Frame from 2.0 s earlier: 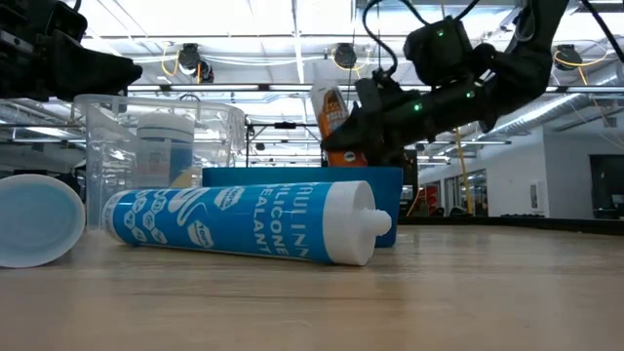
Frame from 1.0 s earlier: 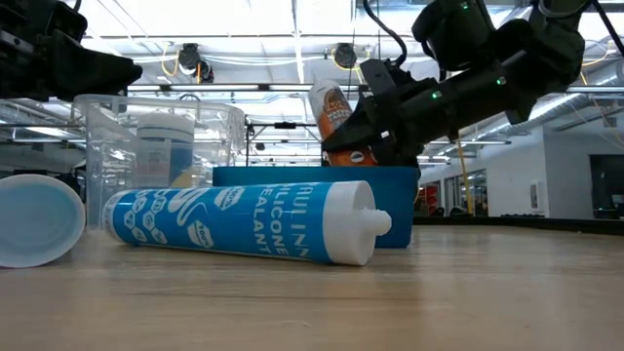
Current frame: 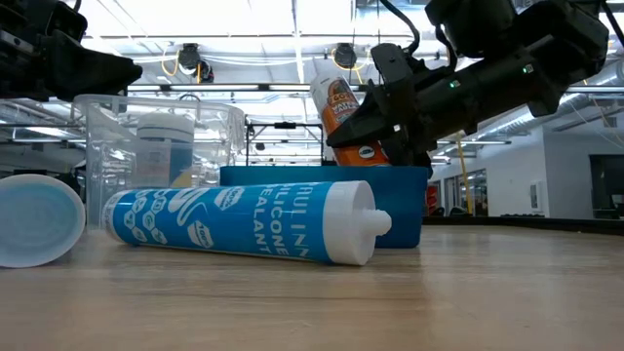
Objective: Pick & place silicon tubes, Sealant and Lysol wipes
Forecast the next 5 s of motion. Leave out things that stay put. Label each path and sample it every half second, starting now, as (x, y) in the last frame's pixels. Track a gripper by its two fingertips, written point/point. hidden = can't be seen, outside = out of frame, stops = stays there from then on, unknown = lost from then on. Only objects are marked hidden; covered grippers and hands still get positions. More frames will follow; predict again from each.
orange and white sealant tube: (352, 135) (341, 157) (356, 172) hidden hidden hidden hidden hidden hidden hidden hidden
blue plastic bin: (325, 207) (324, 207) (319, 207) (318, 207) (319, 207) (319, 207) (368, 207) (449, 207) (461, 207) stops
robot's right gripper: (330, 148)/(344, 163) (330, 148)/(349, 166) (326, 133)/(345, 145) (332, 86)/(350, 94) (342, 135)/(350, 135) (378, 162)/(378, 162) (407, 191)/(407, 191) (471, 208)/(471, 208) (486, 194)/(486, 194) (472, 110)/(472, 110) (438, 87)/(438, 87)

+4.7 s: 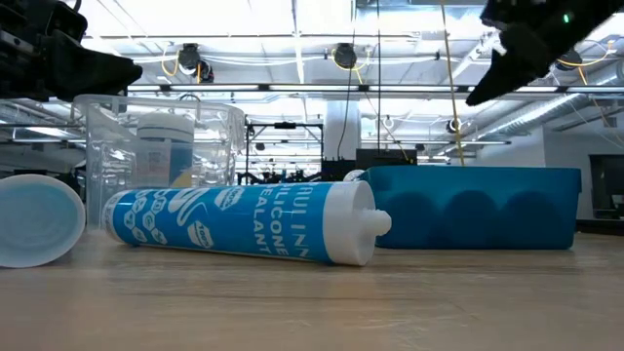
robot's left gripper: (142, 68)/(135, 64) (142, 68)/(135, 64) (142, 68)/(135, 64) (146, 65)/(139, 61) (146, 61)/(139, 56) (146, 61)/(139, 55) (137, 23)/(129, 13) (135, 25)/(131, 10) outside outside outside
robot's right gripper: (466, 94)/(466, 94) (439, 80)/(439, 80) (452, 76)/(452, 76) (459, 80)/(459, 80) (466, 112)/(466, 112) stops

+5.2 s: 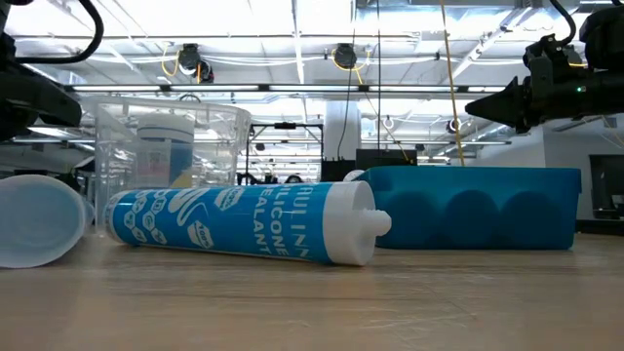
clear plastic bin: (168, 165) (189, 166) (193, 166) (194, 166) (199, 166) (208, 166) (214, 167) (216, 167) (218, 167) (220, 165) (222, 162)
blue and white silicone tube: (246, 220) (247, 220) (247, 220) (247, 220) (249, 220) (252, 220) (254, 220) stops
blue and white silicone tube: hidden hidden hidden hidden hidden hidden (69, 133) (118, 99) (168, 65) (193, 79) (200, 125)
robot's left gripper: outside outside outside outside outside outside outside/(26, 98) (61, 48)/(92, 35) (160, 60)/(188, 50) (200, 89)/(225, 85) (195, 139)/(221, 131)

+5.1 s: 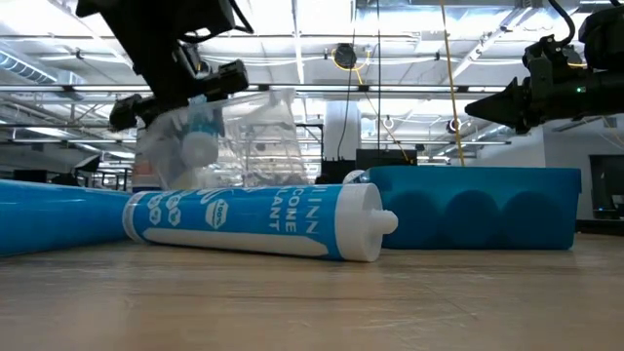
clear plastic bin: (222, 162) (231, 163) (243, 168) stops
blue and white silicone tube: (258, 220) (258, 220) (258, 220) (258, 220) (258, 220) (258, 220) (258, 220) (258, 220) (258, 220) (273, 220) (294, 220)
blue and white silicone tube: (45, 216) (45, 216) (45, 216) (45, 216) (45, 216) (45, 216) (45, 216) (45, 216) (45, 216) (60, 218) (54, 217)
robot's left gripper: (196, 145)/(222, 136) (200, 145)/(229, 136) (232, 105)/(260, 94) (257, 66)/(280, 38) (245, 49)/(251, 18) (222, 47)/(243, 4) (121, 65)/(162, 33) (84, 126)/(127, 112) (82, 140)/(126, 129) (85, 197)/(134, 182) outside/(29, 236)

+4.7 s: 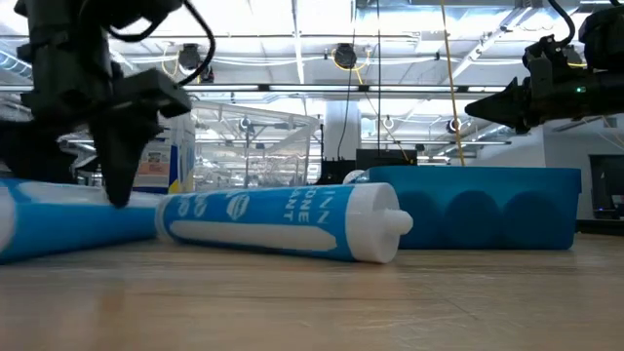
blue and white silicone tube: (283, 220) (302, 220) (312, 219) stops
blue and white silicone tube: (70, 218) (44, 216) stops
robot's left gripper: (57, 224)/(111, 211) outside (11, 237)/(54, 237) (24, 239)/(61, 243) outside/(39, 250) outside/(11, 254) (19, 251)/(67, 247) (12, 249)/(60, 248) outside/(37, 252) stops

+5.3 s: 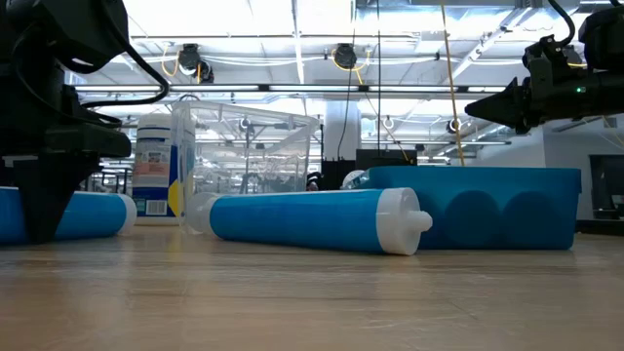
clear plastic bin: (243, 168) (243, 168) (248, 169) (253, 169) stops
blue and white silicone tube: (43, 215) (43, 215) (69, 144) (95, 72) (136, 68) (188, 108) (239, 148) (256, 165) (264, 175) (271, 186) (273, 188)
robot's left gripper: outside/(38, 251) outside/(41, 251) outside/(28, 252) (95, 133)/(123, 117) (204, 38)/(224, 20) (234, 82)/(255, 74) (252, 162)/(274, 157) (240, 177)/(278, 168) (251, 140)/(289, 115) (343, 11)/outside (334, 79)/(350, 31)

